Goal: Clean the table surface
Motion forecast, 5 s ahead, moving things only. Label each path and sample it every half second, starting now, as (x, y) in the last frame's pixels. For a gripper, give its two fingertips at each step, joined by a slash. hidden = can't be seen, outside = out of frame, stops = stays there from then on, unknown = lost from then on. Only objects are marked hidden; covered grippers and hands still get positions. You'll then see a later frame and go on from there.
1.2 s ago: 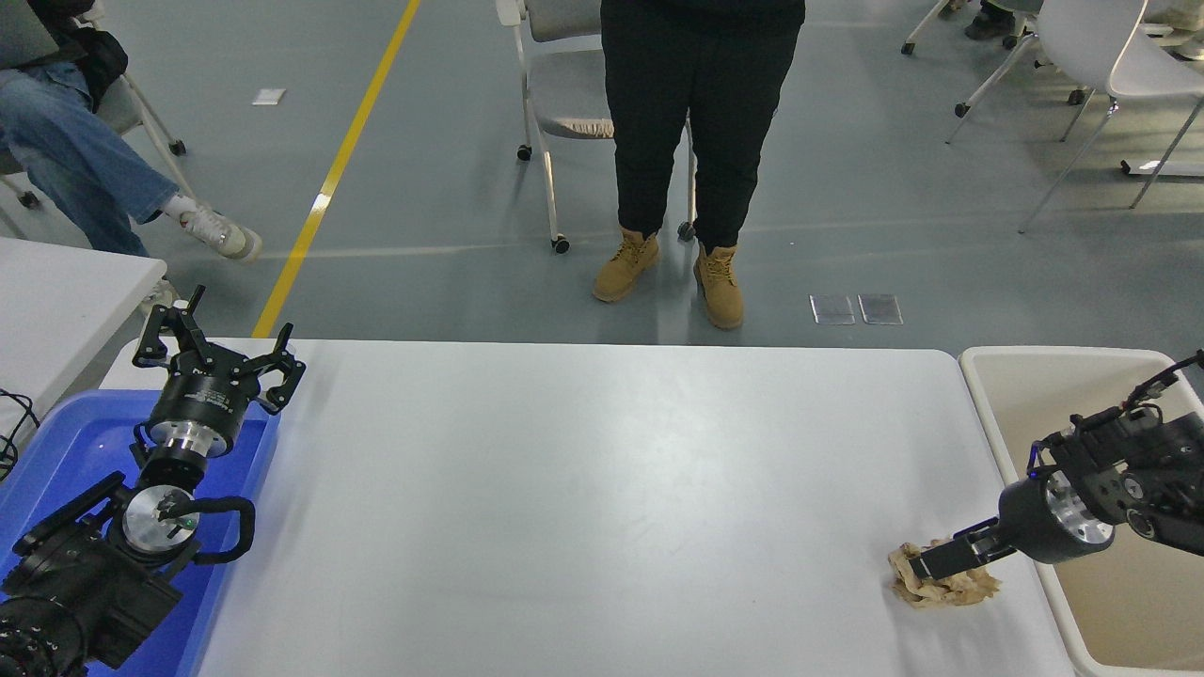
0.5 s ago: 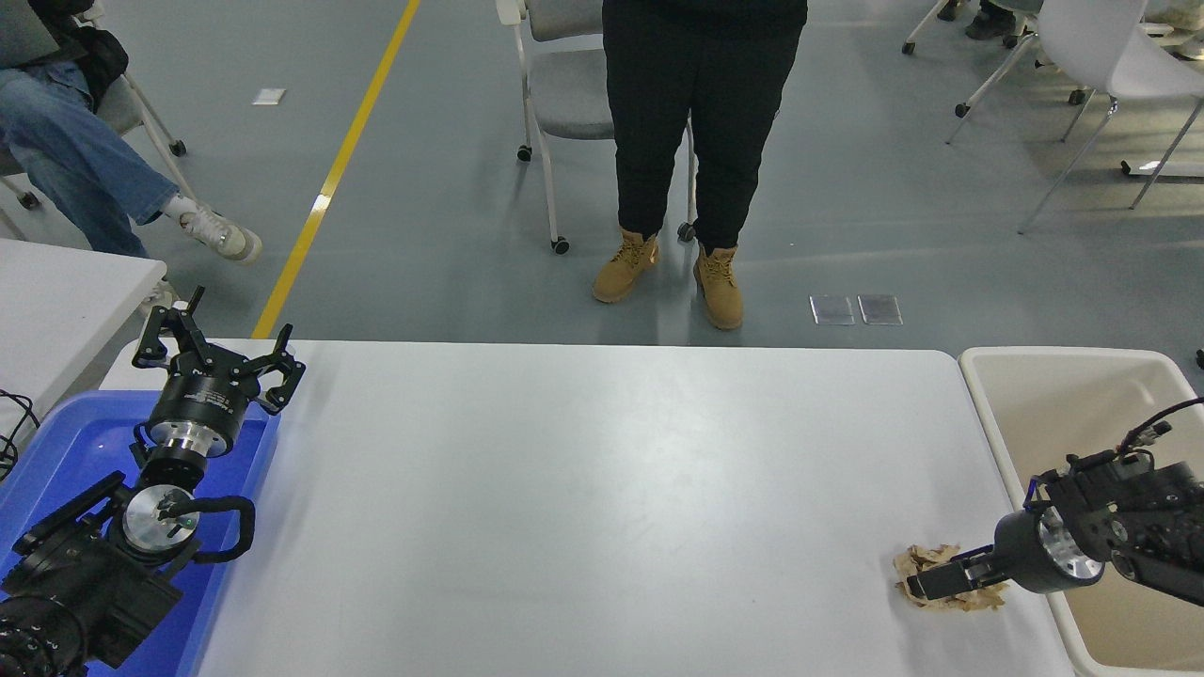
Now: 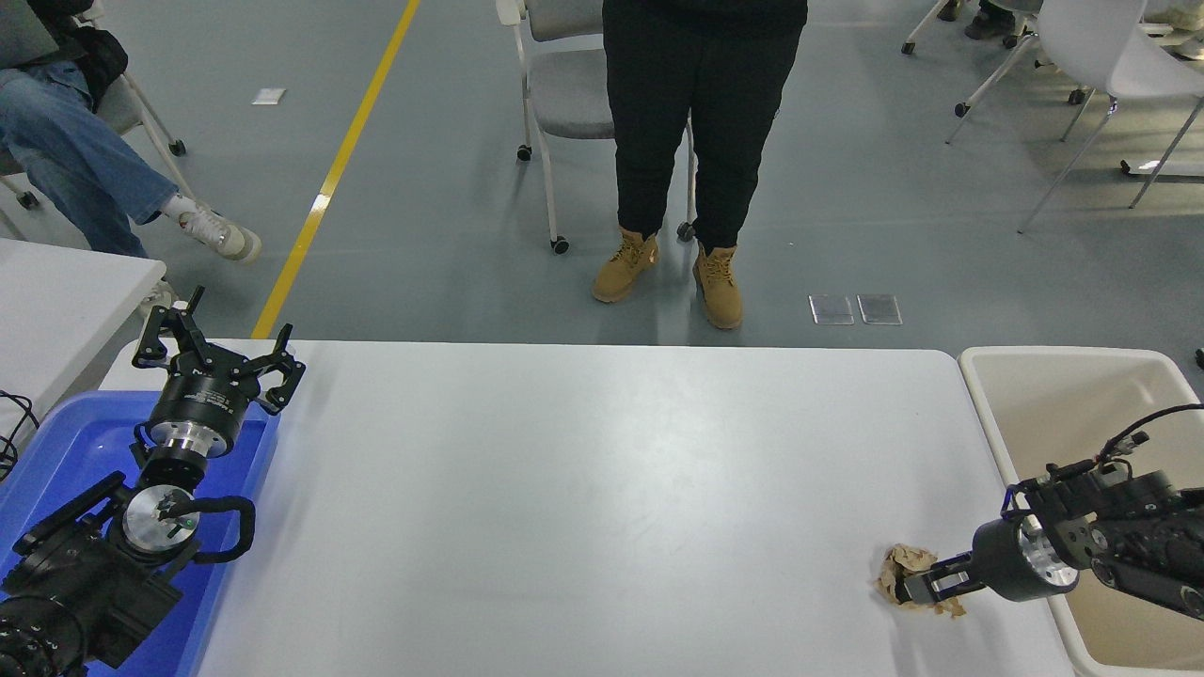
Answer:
crumpled brown paper: (918, 581) (849, 397) (978, 228) (1123, 263) (1198, 375) (1186, 457) (1146, 505) (1119, 522) (1117, 515) hidden hidden
robot's right gripper: (899, 595)/(899, 595) (836, 431)/(836, 431) (947, 201)/(947, 201) (1131, 247)/(1131, 247) outside (1200, 456)/(1200, 456) (1129, 503)/(1129, 503) (1104, 514)/(1117, 526) (1102, 479)/(1159, 534) (1103, 477)/(1165, 536) (1130, 381)/(1184, 440)

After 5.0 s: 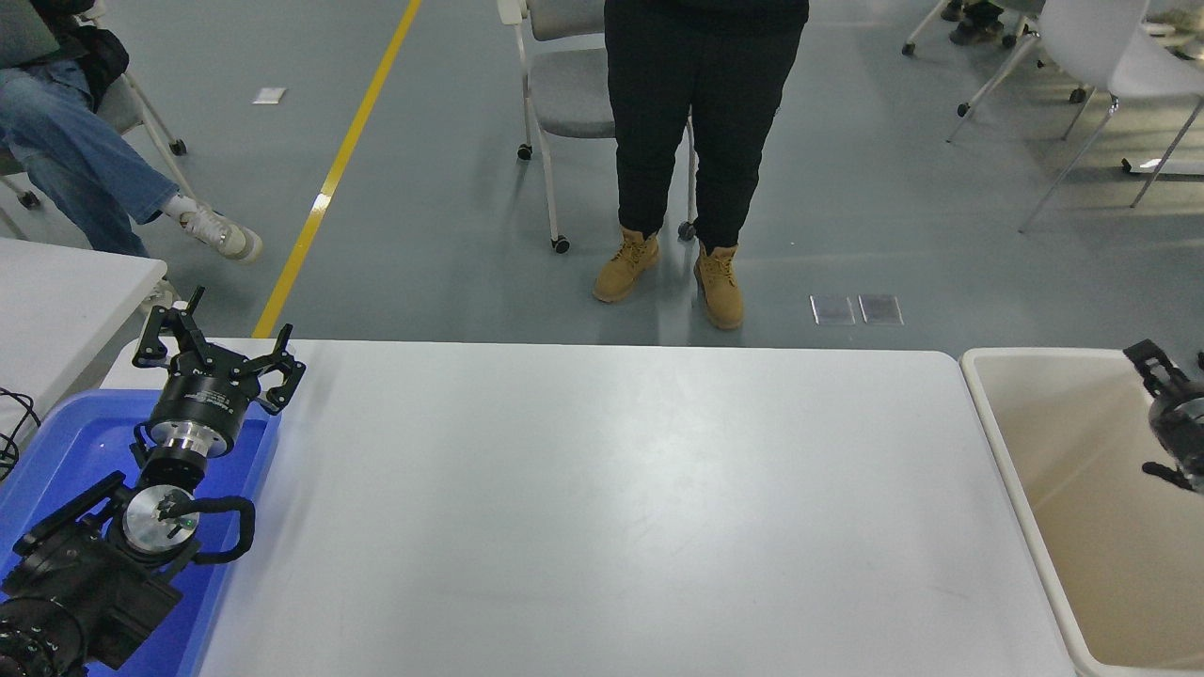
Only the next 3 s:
robot's right gripper: (1132, 378)/(1185, 438) outside outside/(1167, 135) outside/(1102, 69) (1095, 110)/(1022, 174) (1052, 196)/(989, 253) (1041, 231)/(976, 283)

